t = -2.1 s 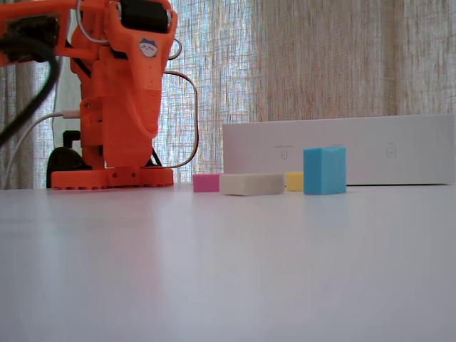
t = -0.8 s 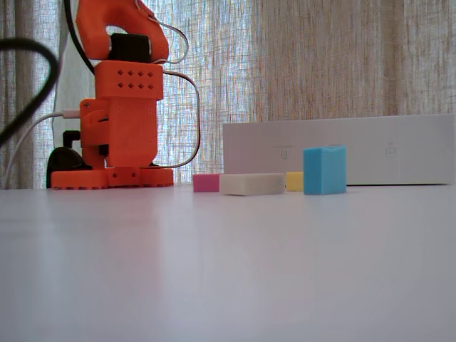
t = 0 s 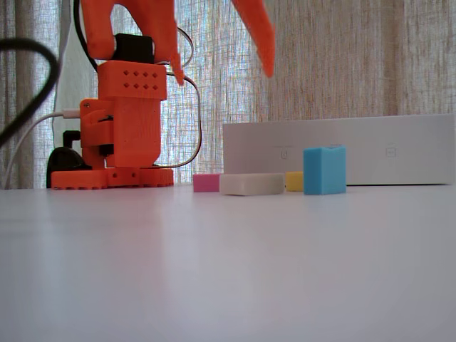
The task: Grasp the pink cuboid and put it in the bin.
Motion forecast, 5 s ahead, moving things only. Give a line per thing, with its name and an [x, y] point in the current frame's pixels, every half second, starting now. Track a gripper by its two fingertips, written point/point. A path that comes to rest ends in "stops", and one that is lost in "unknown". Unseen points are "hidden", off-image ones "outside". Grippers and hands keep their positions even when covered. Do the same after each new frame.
pink cuboid: [212, 182] [212, 182] [212, 182] [212, 182] [211, 182] [205, 182] [181, 173] [183, 133] hidden [316, 100] hidden
orange gripper: [182, 85]/[270, 76] [154, 156]/[261, 132] [157, 175]/[258, 157] [160, 188]/[252, 175] [161, 192]/[242, 182] [162, 192]/[229, 185] [162, 181]/[202, 179] [165, 140]/[204, 140] outside [303, 110]/[335, 97] [271, 84]/[293, 73]

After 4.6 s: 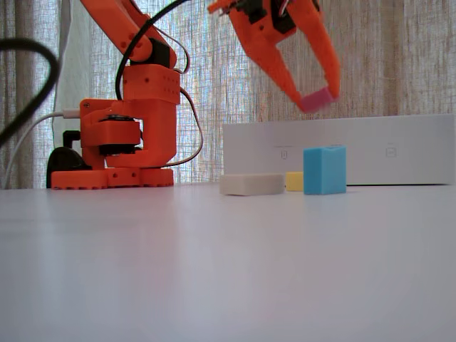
orange gripper: [303, 110]/[335, 97] [263, 78]/[283, 68] [222, 45]/[231, 38] [190, 45]/[192, 41] [169, 96]/[170, 91] [151, 136]/[151, 131] stops

